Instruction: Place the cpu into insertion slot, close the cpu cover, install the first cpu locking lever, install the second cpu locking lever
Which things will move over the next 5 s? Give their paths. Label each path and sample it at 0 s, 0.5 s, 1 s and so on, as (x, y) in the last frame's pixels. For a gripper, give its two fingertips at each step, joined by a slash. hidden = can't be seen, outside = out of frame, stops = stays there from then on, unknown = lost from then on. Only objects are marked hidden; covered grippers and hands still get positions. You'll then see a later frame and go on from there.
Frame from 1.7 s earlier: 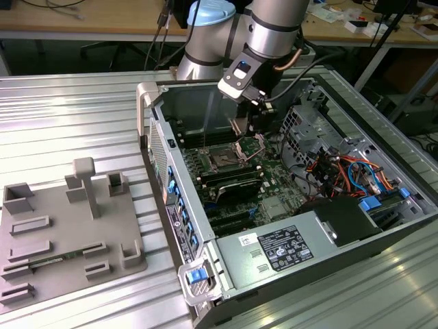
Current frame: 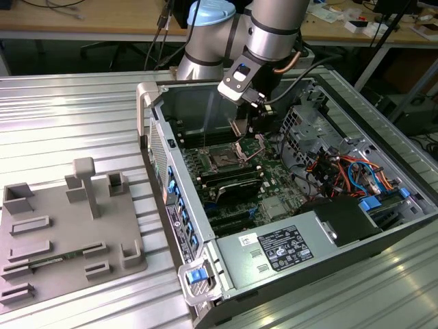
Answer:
square silver CPU: (242, 127) (240, 131) (238, 134) (237, 138) (236, 138) (236, 139) (236, 139) (235, 140) (235, 141) (234, 142) (232, 145)
gripper: (249, 135)/(241, 120) (248, 138)/(240, 123) (245, 142)/(236, 127) (242, 144)/(233, 130) (241, 145)/(232, 131) (241, 146)/(232, 131) (241, 146)/(232, 131) (241, 146)/(232, 131) (240, 147)/(231, 133) (238, 149)/(230, 135) (236, 152)/(228, 138)

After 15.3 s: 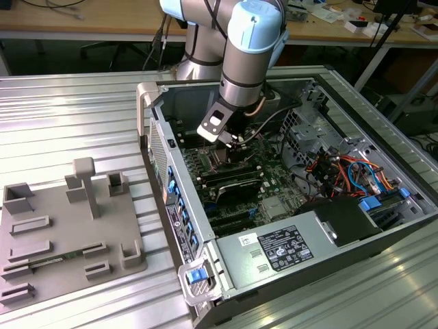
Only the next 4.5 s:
gripper: (229, 163)/(222, 149) (229, 164)/(222, 150) (229, 164)/(222, 150) (229, 164)/(222, 150) (230, 165)/(221, 147) (230, 165)/(221, 147) (231, 164)/(221, 146) (232, 162)/(222, 143) (232, 158)/(223, 143) (230, 154)/(225, 146)

